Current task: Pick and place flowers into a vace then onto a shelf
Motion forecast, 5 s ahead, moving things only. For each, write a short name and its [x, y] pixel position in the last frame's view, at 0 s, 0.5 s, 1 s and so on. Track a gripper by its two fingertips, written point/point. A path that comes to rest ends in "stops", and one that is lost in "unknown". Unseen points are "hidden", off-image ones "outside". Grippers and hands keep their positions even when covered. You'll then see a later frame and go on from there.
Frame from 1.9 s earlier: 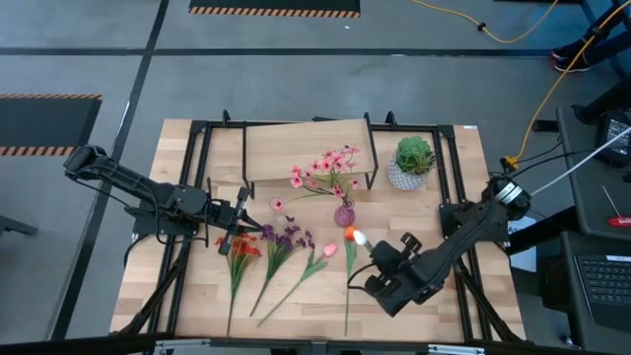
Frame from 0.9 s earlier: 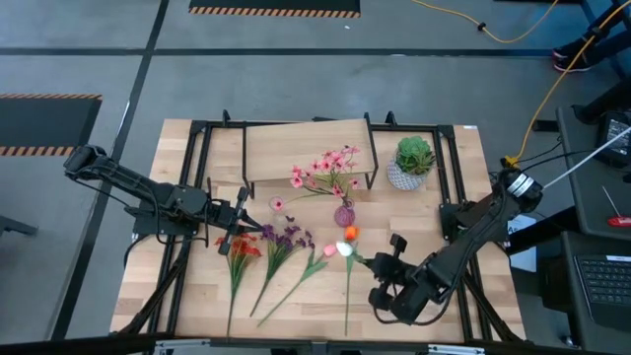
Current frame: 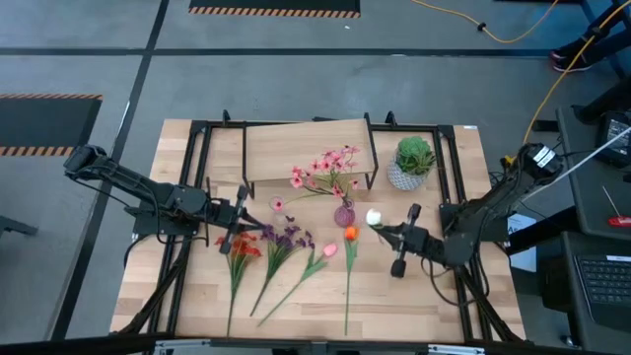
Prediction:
white tulip: [380, 230] [386, 213] [387, 198] [372, 188] [369, 189] [357, 194] [355, 194] stops
pink blossom sprig: [323, 177] [323, 177] [323, 177] [323, 177] [325, 177] [330, 172] stops
robot's right gripper: [373, 228]/[373, 228] [381, 213]/[381, 213] [381, 201]/[381, 201] [366, 190]/[366, 190] [362, 193]/[362, 193] [351, 199]/[351, 199] [346, 202]/[346, 202] [345, 198]/[346, 195] [346, 200]/[348, 195] stops

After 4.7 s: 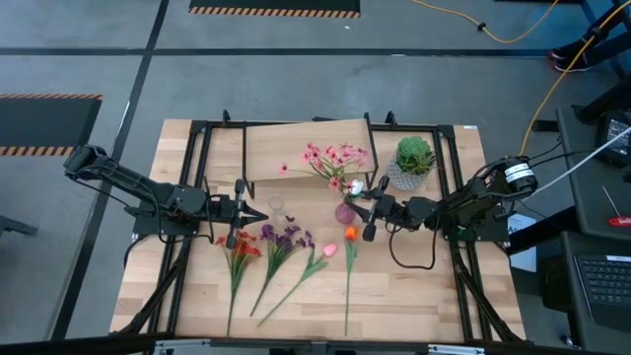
robot's left gripper: [269, 218]/[269, 218] [269, 218]/[269, 218] [268, 222]/[268, 222] [269, 219]/[269, 219] [272, 219]/[272, 219] [281, 238]/[281, 238] [284, 257]/[284, 258] [277, 268]/[277, 268] [275, 270]/[275, 271] [269, 267]/[269, 267] [269, 267]/[269, 267]
robot's right gripper: [345, 203]/[348, 194] [352, 202]/[355, 193] [370, 209]/[371, 200] [376, 206]/[377, 201] [379, 208]/[379, 206] stops

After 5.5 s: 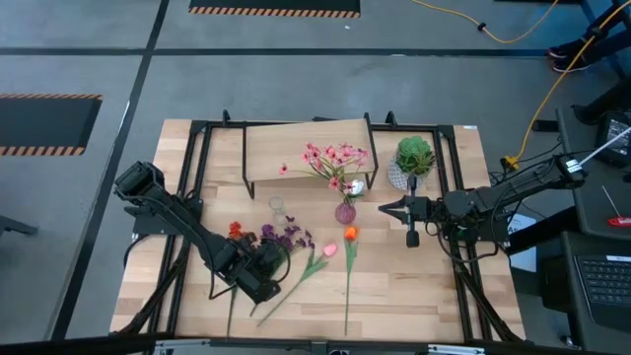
pink tulip: [302, 280] [302, 280] [302, 280] [302, 280] [301, 280] [299, 280] [300, 279] [299, 268] [301, 253] [314, 252] [327, 249]
robot's left gripper: [274, 265]/[274, 265] [286, 265]/[288, 272] [295, 272]/[298, 285] [297, 279]/[300, 291] [295, 277]/[298, 287] [293, 280]/[293, 282] [294, 282]/[294, 282] [295, 273]/[295, 273] [291, 249]/[291, 249] [312, 254]/[312, 254] [324, 248]/[324, 248]

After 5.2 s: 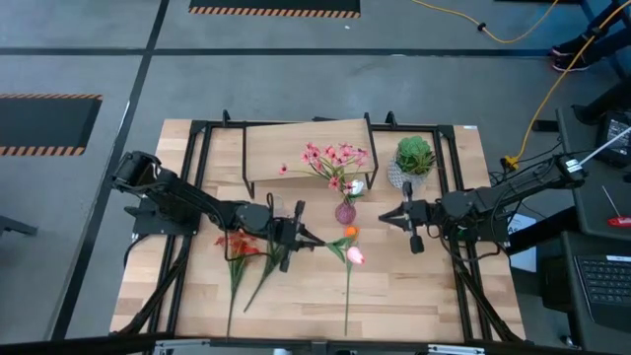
pink tulip: [332, 248] [335, 242] [341, 236] [347, 235] [348, 235] [350, 235] [351, 235] [354, 233] [361, 230] [375, 217] [392, 199]
robot's left gripper: [325, 244]/[325, 244] [328, 237]/[328, 237] [332, 236]/[332, 237] [344, 231]/[344, 231] [346, 231]/[346, 231] [345, 232]/[345, 232] [345, 236]/[345, 236] [344, 237]/[343, 245] [336, 234]/[335, 245] [312, 223]/[312, 225] [305, 221]/[305, 221]
robot's right gripper: [379, 220]/[379, 218] [373, 229]/[373, 227] [366, 236]/[364, 229] [355, 242]/[352, 228] [346, 242]/[343, 227] [339, 242]/[337, 229] [339, 237]/[338, 234] [341, 235]/[341, 235] [344, 235]/[344, 235] [367, 221]/[367, 221] [381, 201]/[381, 200]

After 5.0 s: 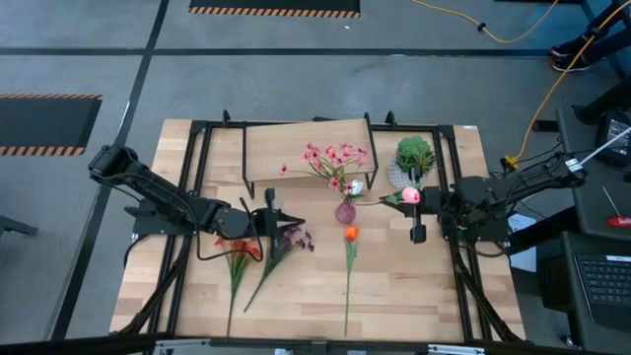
pink tulip: [392, 199] [389, 195] [379, 195] [368, 195] [358, 194] [353, 197] stops
robot's right gripper: [380, 201]/[380, 201] [377, 197]/[377, 197] [369, 191]/[369, 191] [356, 194]/[356, 193] [349, 199]/[349, 199] [346, 203]/[346, 203] [346, 205]/[346, 200] [347, 210]/[348, 199] [347, 205]/[348, 204] stops

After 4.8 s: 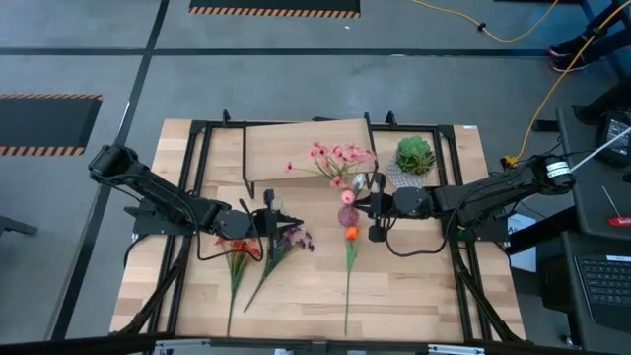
robot's left gripper: [303, 222]/[303, 222] [303, 222]/[303, 222] [303, 222]/[303, 222] [303, 222]/[303, 222] [303, 222]/[303, 222] [303, 222]/[303, 222] [301, 227]/[301, 227] [288, 235]/[288, 235] [270, 258]/[270, 258] [265, 269]/[265, 269] [264, 268]/[268, 273]
robot's right gripper: [349, 205]/[349, 205] [349, 205]/[349, 205] [350, 206]/[350, 206] [349, 209]/[350, 203] [350, 210]/[352, 198] [353, 211]/[354, 199] [365, 208]/[366, 197] [369, 209]/[369, 208] [367, 215]/[367, 215] stops

